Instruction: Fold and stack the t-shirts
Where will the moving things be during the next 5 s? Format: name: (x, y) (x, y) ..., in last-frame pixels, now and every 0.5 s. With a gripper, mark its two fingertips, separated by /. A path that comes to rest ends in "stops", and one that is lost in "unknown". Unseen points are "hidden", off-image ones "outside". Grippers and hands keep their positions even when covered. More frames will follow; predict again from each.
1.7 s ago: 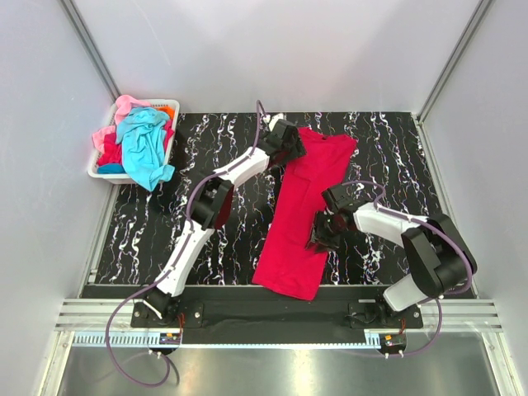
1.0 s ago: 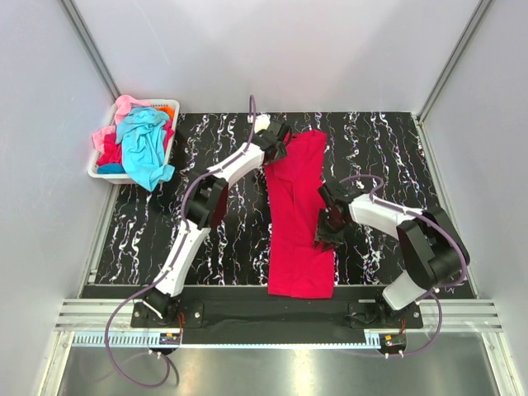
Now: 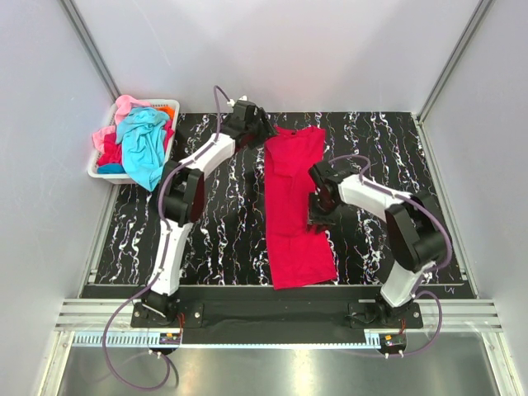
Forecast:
red t-shirt: (296, 208) (296, 208) (296, 208) (293, 202) (287, 192) (285, 190) (285, 190) (285, 190) (285, 190) (286, 191) (286, 197)
robot's left gripper: (265, 140)/(277, 133) (298, 162)/(312, 156) (286, 183)/(301, 180) (286, 179)/(301, 176) (275, 164)/(289, 159) (258, 168)/(275, 164) (242, 249)/(253, 244) (255, 251)/(263, 244) (254, 261)/(260, 256) (258, 261)/(258, 261) (254, 268)/(254, 268)
robot's right gripper: (307, 231)/(316, 233) (315, 231)/(323, 233) (318, 228)/(327, 231) (317, 226)/(326, 228) (315, 220)/(324, 222) (308, 212)/(333, 217) (311, 241)/(328, 247) (310, 248)/(323, 255) (309, 250)/(321, 258) (313, 258)/(315, 260) (319, 267)/(319, 267)

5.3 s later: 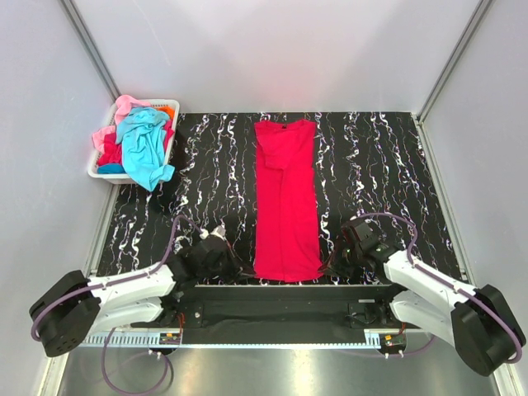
red t-shirt: (286, 200) (286, 200) (286, 189) (285, 177) (285, 169) (285, 162) (285, 161) (285, 160) (285, 160) (285, 159) (284, 170)
robot's left gripper: (255, 272)/(255, 272) (255, 272)/(255, 272) (258, 236)/(258, 236) (250, 202)/(250, 202) (266, 174)/(266, 174) (260, 169)/(260, 169) (242, 168)/(253, 164) (244, 163)/(253, 158) (278, 183)/(279, 183) (276, 196)/(276, 196) (268, 205)/(269, 205)
robot's right gripper: (320, 271)/(320, 271) (319, 271)/(319, 271) (313, 237)/(313, 237) (313, 199)/(313, 199) (308, 168)/(308, 168) (309, 160)/(309, 160) (305, 152)/(320, 155) (317, 157)/(331, 161) (312, 183)/(320, 185) (306, 191)/(313, 193) (296, 208)/(301, 209)

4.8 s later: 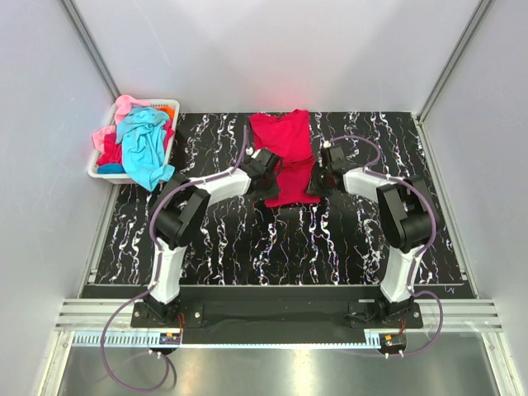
red t-shirt: (285, 158) (281, 186) (280, 207) (280, 216) (280, 216) (280, 216) (280, 216) (280, 216) (281, 218) (281, 206) (283, 194)
robot's left gripper: (276, 197)/(276, 196) (255, 226)/(255, 226) (251, 253)/(252, 253) (232, 264)/(236, 262) (241, 275)/(246, 273) (245, 274)/(254, 269) (247, 269)/(255, 264) (250, 266)/(250, 266) (249, 265)/(249, 265) (248, 241)/(248, 241) (252, 202)/(252, 202)
robot's right gripper: (305, 194)/(310, 196) (289, 232)/(294, 233) (299, 258)/(301, 259) (314, 267)/(322, 269) (313, 270)/(326, 275) (309, 269)/(323, 274) (303, 266)/(316, 272) (308, 269)/(308, 269) (311, 271)/(311, 271) (311, 244)/(311, 244) (318, 210)/(318, 210)

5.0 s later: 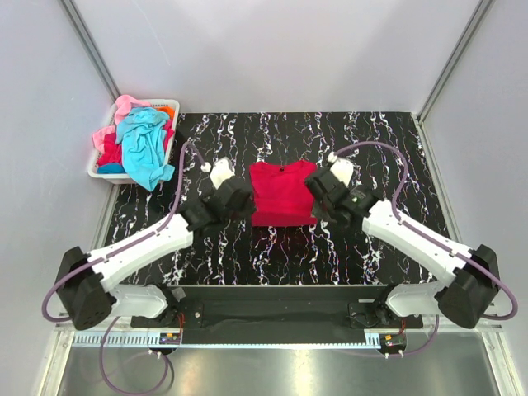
red t-shirt: (283, 195) (283, 189) (284, 173) (284, 173) (284, 173) (282, 173) (282, 173) (278, 174) (299, 159) (361, 131) (390, 131)
robot's left gripper: (252, 202)/(252, 202) (250, 169)/(250, 169) (243, 161)/(258, 154) (240, 163)/(255, 156) (227, 168)/(242, 161) (220, 166)/(236, 158) (213, 177)/(230, 169) (210, 178)/(227, 170) (202, 178)/(219, 170) (203, 182)/(221, 174) (209, 182)/(227, 175)
robot's right gripper: (318, 210)/(318, 210) (310, 168)/(310, 168) (307, 150)/(322, 152) (303, 161)/(324, 164) (306, 163)/(320, 171) (299, 167)/(312, 176) (301, 168)/(315, 176) (301, 176)/(301, 177) (321, 154)/(321, 154) (392, 130)/(392, 130) (414, 129)/(414, 129)

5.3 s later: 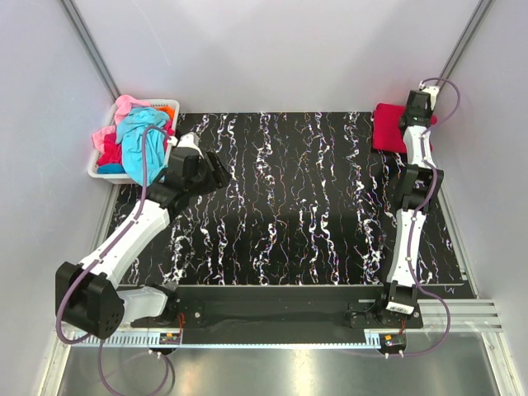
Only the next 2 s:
robot's left gripper: (211, 182)/(229, 175) (215, 183)/(233, 178) (206, 181)/(226, 174) (194, 180)/(221, 174) (194, 181)/(222, 176)
robot's right gripper: (424, 125)/(425, 125) (428, 120)/(441, 123) (388, 115)/(403, 119) (320, 166)/(333, 167) (313, 193)/(325, 194)

